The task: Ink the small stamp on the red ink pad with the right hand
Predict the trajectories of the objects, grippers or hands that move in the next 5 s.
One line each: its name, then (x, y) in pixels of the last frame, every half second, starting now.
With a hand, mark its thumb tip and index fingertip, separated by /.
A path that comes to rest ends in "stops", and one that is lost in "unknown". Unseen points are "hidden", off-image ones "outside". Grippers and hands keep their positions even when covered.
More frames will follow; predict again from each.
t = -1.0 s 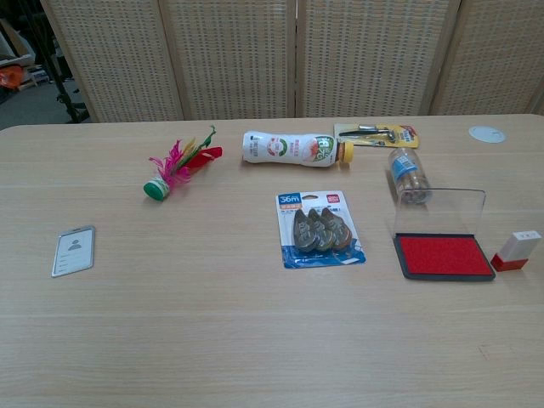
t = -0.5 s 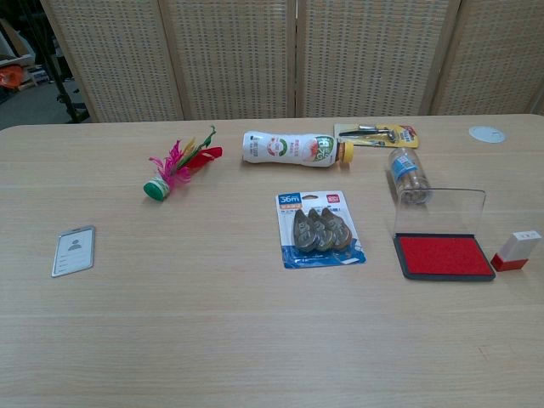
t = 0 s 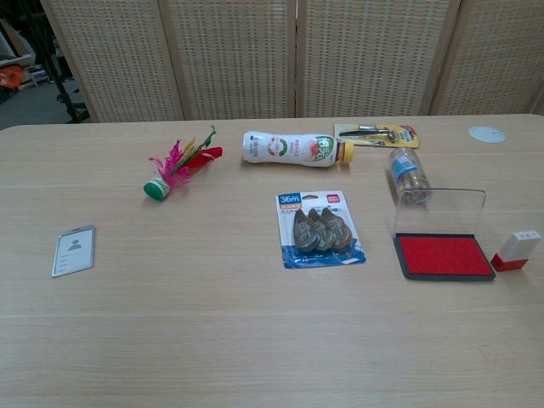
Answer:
small white and red stamp: (516, 251) (516, 251) (516, 251) (516, 251) (515, 249) (506, 237) (457, 207) (439, 230) (445, 241) stops
right robot hand: outside (541, 244)/(479, 178) (528, 249)/(497, 217) (526, 245)/(502, 224) (524, 244)/(509, 231) (518, 231)/(506, 222) (469, 202)/(458, 191) (447, 225)/(437, 217) (453, 237)/(443, 227) (454, 243)/(444, 233) (449, 242)/(440, 232)

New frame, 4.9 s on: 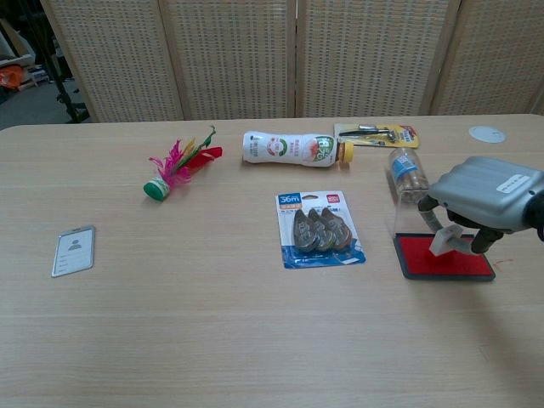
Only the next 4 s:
small white and red stamp: (445, 244) (445, 244) (463, 235) (524, 256) (540, 277) (539, 283) stops
right robot hand: (449, 242)/(440, 232) (449, 242)/(440, 232) (471, 230)/(463, 220) (532, 250)/(529, 238) (542, 270)/(542, 259) (542, 276)/(542, 266) (542, 271)/(534, 245) (542, 266)/(527, 229) outside

